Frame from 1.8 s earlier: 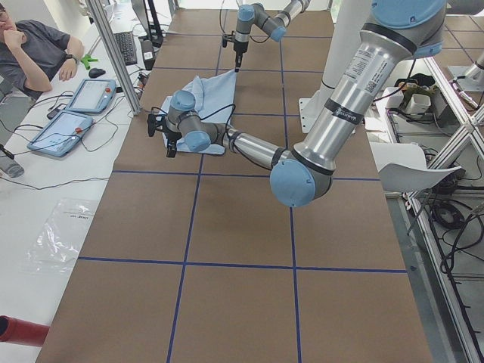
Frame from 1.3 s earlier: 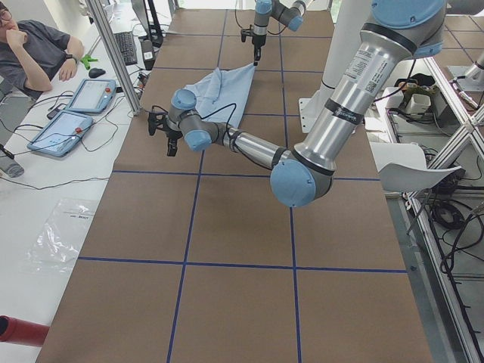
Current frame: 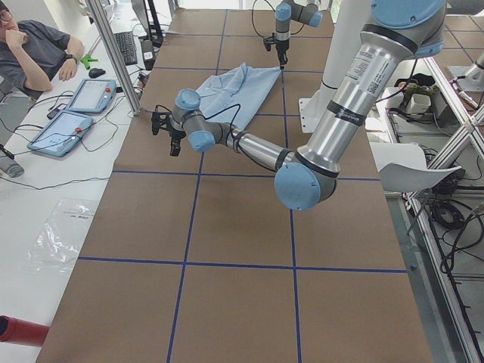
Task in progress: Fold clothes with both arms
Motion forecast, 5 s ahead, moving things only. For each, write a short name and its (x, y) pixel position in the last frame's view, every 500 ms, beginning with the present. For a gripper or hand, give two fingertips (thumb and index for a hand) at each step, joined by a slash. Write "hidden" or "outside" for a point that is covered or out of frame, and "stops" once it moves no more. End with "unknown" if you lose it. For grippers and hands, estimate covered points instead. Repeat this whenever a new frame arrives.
light blue shirt: (234, 96) (236, 95) (243, 95) (247, 95) stops
robot's left gripper: (172, 154)/(173, 137) (173, 154)/(173, 137) (173, 154)/(173, 137) (173, 154)/(174, 136) (177, 152)/(177, 134) (202, 139)/(200, 123) (225, 129)/(221, 114) (241, 129)/(236, 116) (244, 134)/(239, 121) (243, 133)/(240, 125) (242, 129)/(242, 127)
robot's right gripper: (282, 69)/(282, 69) (286, 71)/(286, 71) (293, 73)/(293, 73) (306, 76)/(305, 74) (304, 78)/(299, 73) (279, 70)/(275, 65) (259, 56)/(256, 51) (255, 54)/(253, 49) stops

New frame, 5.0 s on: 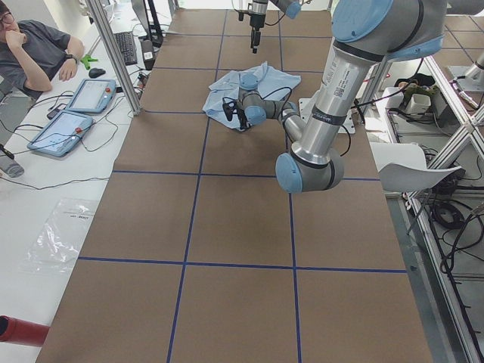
light blue shirt: (248, 96) (246, 99) (244, 102) (239, 106) (233, 110) (228, 111) (223, 112) (221, 112) stops
robot's left gripper: (242, 130)/(241, 127) (242, 127)/(242, 127) (226, 133)/(226, 133) (204, 137)/(204, 137) (186, 131)/(186, 131) (173, 127)/(173, 127) (168, 127)/(168, 127) (167, 127)/(167, 127) (165, 127)/(165, 127) (165, 130)/(165, 123) (161, 133)/(162, 118)

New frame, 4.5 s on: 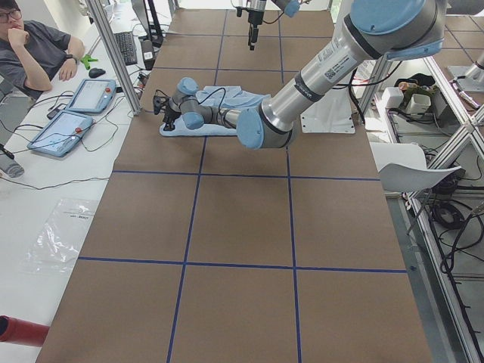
hand on the left: (12, 29)/(26, 38) (12, 29)/(26, 38) (12, 29)/(26, 38) (12, 29)/(26, 37) (12, 28)/(24, 34) (11, 27)/(21, 28) (11, 25)/(18, 22) (13, 25)/(21, 27) (15, 26)/(27, 36) (16, 26)/(28, 37) (16, 26)/(24, 30)
robot's left gripper: (165, 130)/(165, 122) (160, 133)/(161, 118) (161, 138)/(164, 123) (171, 148)/(175, 131) (181, 152)/(185, 135) (183, 153)/(188, 136) stops
robot's right gripper: (252, 51)/(250, 46) (251, 51)/(249, 46) (244, 59)/(243, 54) (241, 72)/(240, 65) (247, 88)/(243, 79) (251, 96)/(245, 85) (254, 99)/(248, 89) (256, 102)/(250, 91) (256, 102)/(250, 91) (256, 101)/(249, 90) (251, 95)/(244, 84)

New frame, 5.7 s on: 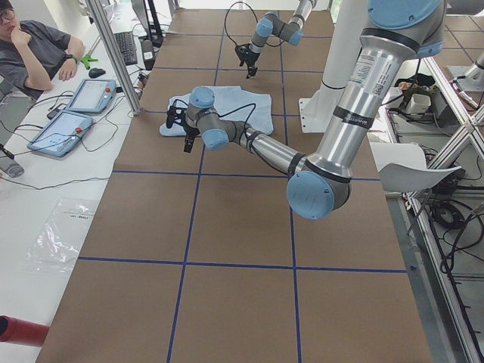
robot's left gripper: (186, 150)/(190, 133) (187, 151)/(191, 134) (187, 153)/(191, 135) (187, 153)/(191, 135) (191, 150)/(194, 132) (217, 141)/(217, 123) (249, 131)/(245, 114) (272, 130)/(267, 116) (274, 137)/(268, 125) stops
robot's right gripper: (247, 78)/(241, 67) (240, 78)/(234, 67) (227, 80)/(222, 69) (219, 86)/(214, 75) (222, 87)/(218, 78) (234, 82)/(230, 74) (241, 80)/(239, 73) (245, 80)/(244, 73) stops

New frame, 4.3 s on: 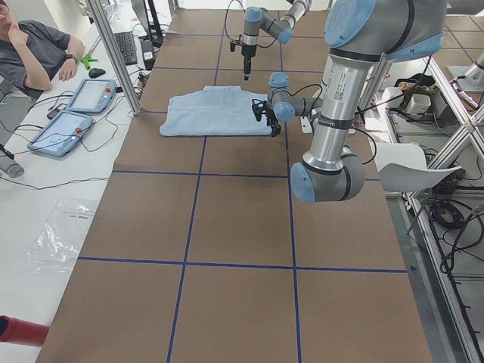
robot's left gripper: (273, 137)/(268, 126) (272, 135)/(268, 127) (271, 134)/(269, 129) (268, 131)/(267, 129) (265, 126)/(265, 126) stops
robot's right gripper: (246, 80)/(245, 73) (246, 80)/(245, 73) (246, 80)/(245, 73) (246, 80)/(245, 73) (253, 86)/(253, 79) (267, 98)/(269, 90) (270, 100)/(274, 91) (268, 99)/(272, 90) (266, 99)/(271, 91) (265, 102)/(270, 93) (267, 104)/(272, 95)

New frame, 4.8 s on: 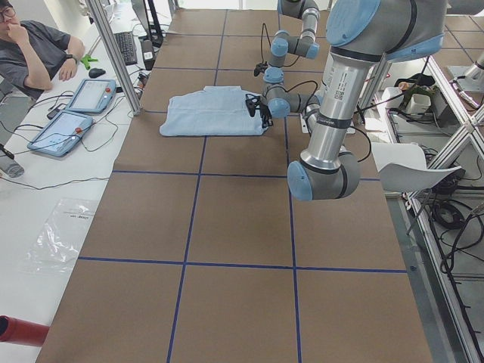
light blue shirt: (219, 113) (219, 113) (219, 113) (219, 113) (219, 113) (219, 113) (219, 112) (220, 111) (232, 110) (232, 111) (229, 113)
robot's left gripper: (264, 127)/(264, 127) (264, 127)/(264, 127) (264, 127)/(264, 127) (264, 128)/(263, 128) (263, 128)/(263, 128) (263, 128)/(263, 128) (263, 128)/(263, 128) (267, 120)/(267, 120) (285, 110)/(285, 110) (292, 110)/(291, 110) (256, 112)/(256, 112)
robot's right gripper: (266, 103)/(271, 94) (268, 104)/(273, 95) (268, 104)/(273, 95) (268, 104)/(272, 97) (268, 103)/(271, 98) (269, 100)/(269, 100) (269, 99)/(269, 99) (272, 93)/(272, 93) (284, 85)/(284, 85) (282, 81)/(282, 81) (259, 81)/(259, 81)

